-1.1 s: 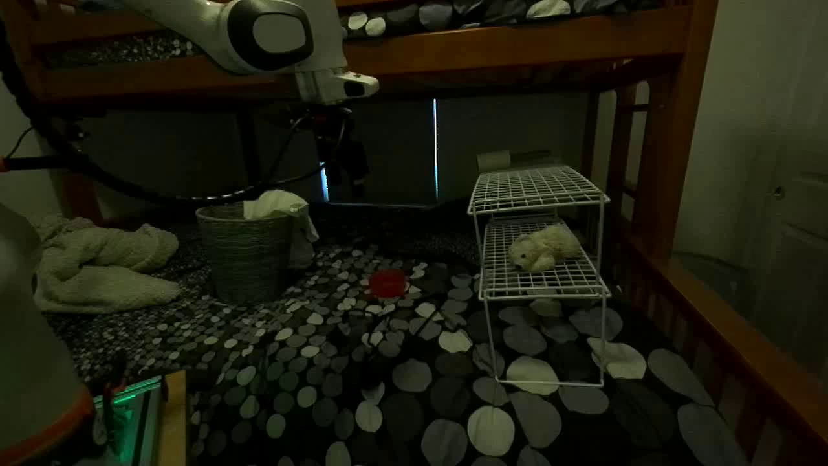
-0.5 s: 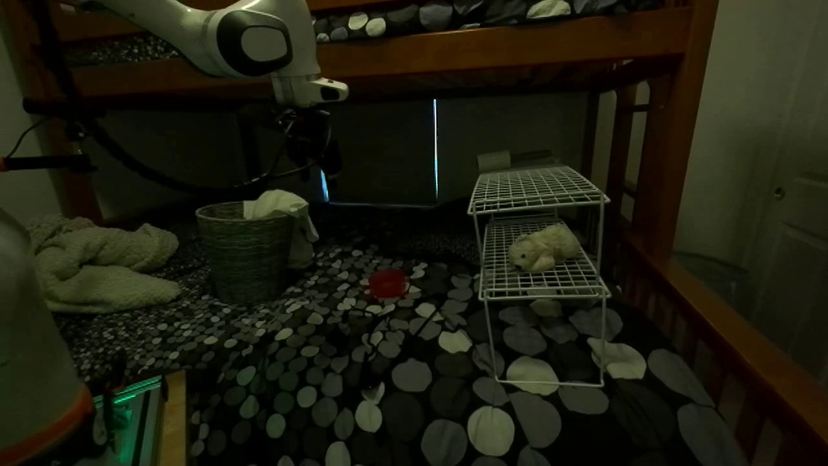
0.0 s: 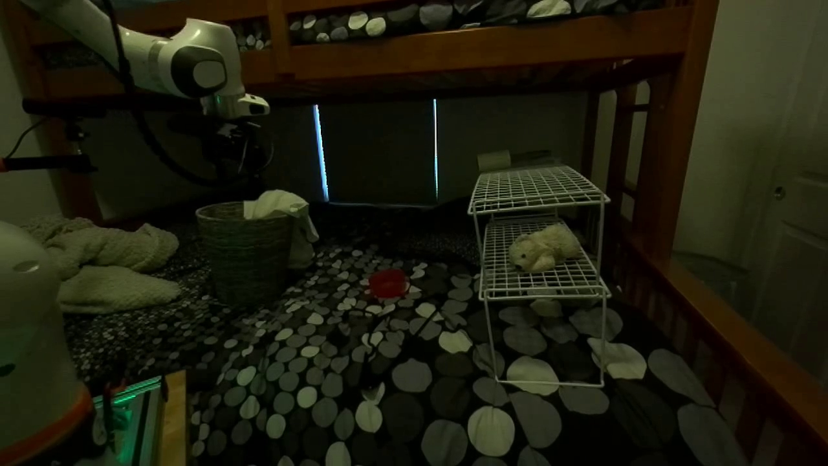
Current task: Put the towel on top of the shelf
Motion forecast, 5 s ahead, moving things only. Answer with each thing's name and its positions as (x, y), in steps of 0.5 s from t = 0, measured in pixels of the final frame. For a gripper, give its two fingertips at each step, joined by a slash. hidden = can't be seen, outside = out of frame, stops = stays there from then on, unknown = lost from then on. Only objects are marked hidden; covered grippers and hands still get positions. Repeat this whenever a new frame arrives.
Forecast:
white towel: (287, 223) (287, 223) (287, 224) (288, 219) (290, 209) (314, 204) (352, 202) (428, 170) (476, 163) (533, 107) (545, 129)
gripper: (258, 184)/(227, 177) (299, 196)/(269, 198) (298, 202)/(277, 203) (289, 204)/(285, 204) (287, 181)/(286, 181) (328, 140)/(327, 140) (350, 114)/(349, 114) (453, 52)/(453, 52) (484, 23)/(484, 23) outside outside

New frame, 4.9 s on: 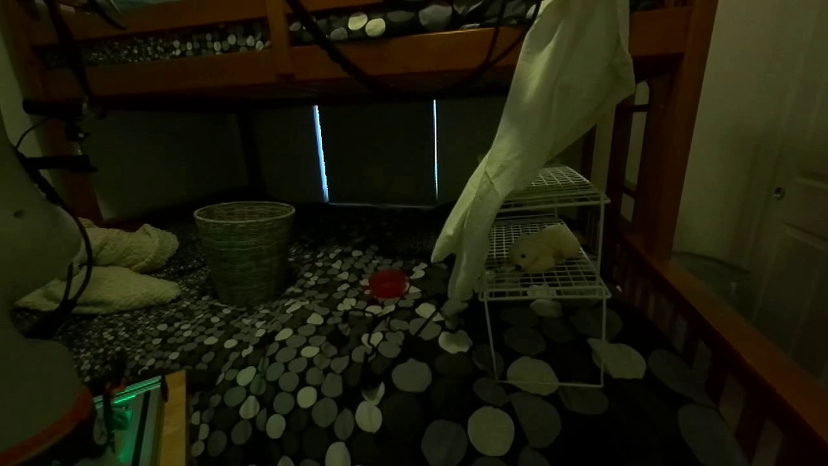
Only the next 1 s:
white towel: (546, 124) (539, 158) (517, 197)
gripper: outside (584, 35)/(583, 35) (563, 77)/(552, 72)

